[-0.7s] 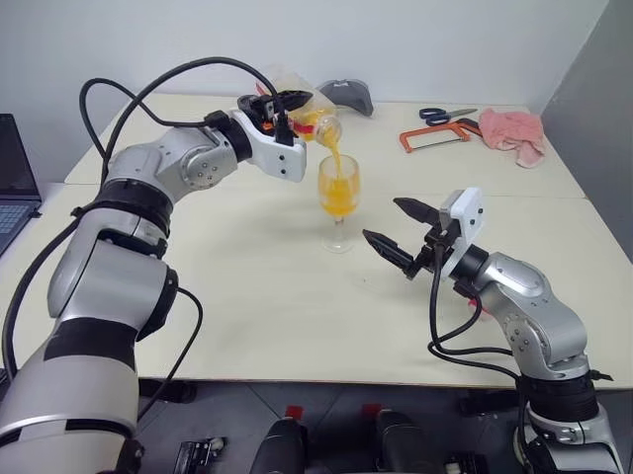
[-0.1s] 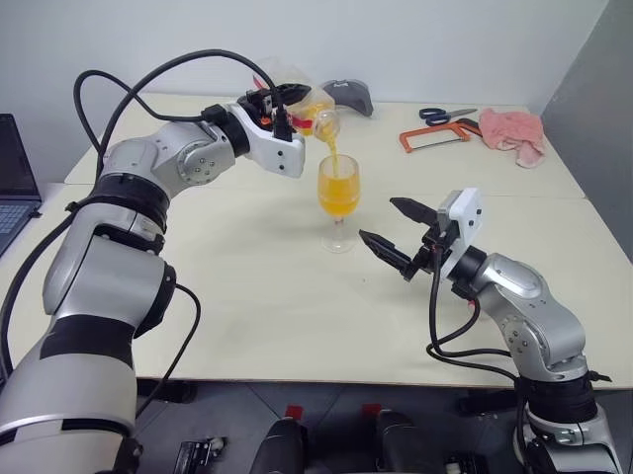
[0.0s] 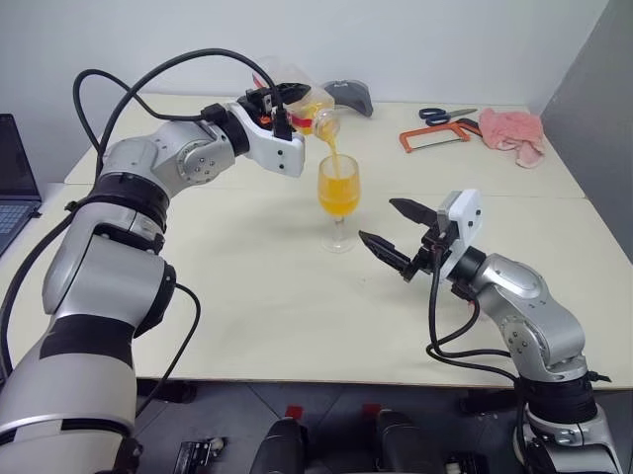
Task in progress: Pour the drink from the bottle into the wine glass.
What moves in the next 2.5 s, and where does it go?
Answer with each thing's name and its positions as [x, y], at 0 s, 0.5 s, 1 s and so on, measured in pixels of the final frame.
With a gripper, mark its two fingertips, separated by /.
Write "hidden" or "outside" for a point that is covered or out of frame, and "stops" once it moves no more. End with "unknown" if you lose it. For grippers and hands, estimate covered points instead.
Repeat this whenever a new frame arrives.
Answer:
clear plastic juice bottle: [292, 96] [295, 103] [272, 127] [209, 170] [184, 186] [182, 195]
left gripper: [311, 88]/[289, 118] [307, 89]/[289, 121] [281, 113]/[259, 135] [220, 162]/[185, 166] [201, 183]/[159, 187] [208, 203]/[154, 206]
right gripper: [389, 200]/[358, 232] [389, 199]/[359, 231] [378, 203]/[349, 238] [344, 213]/[319, 255] [316, 209]/[291, 253] [311, 210]/[285, 253]

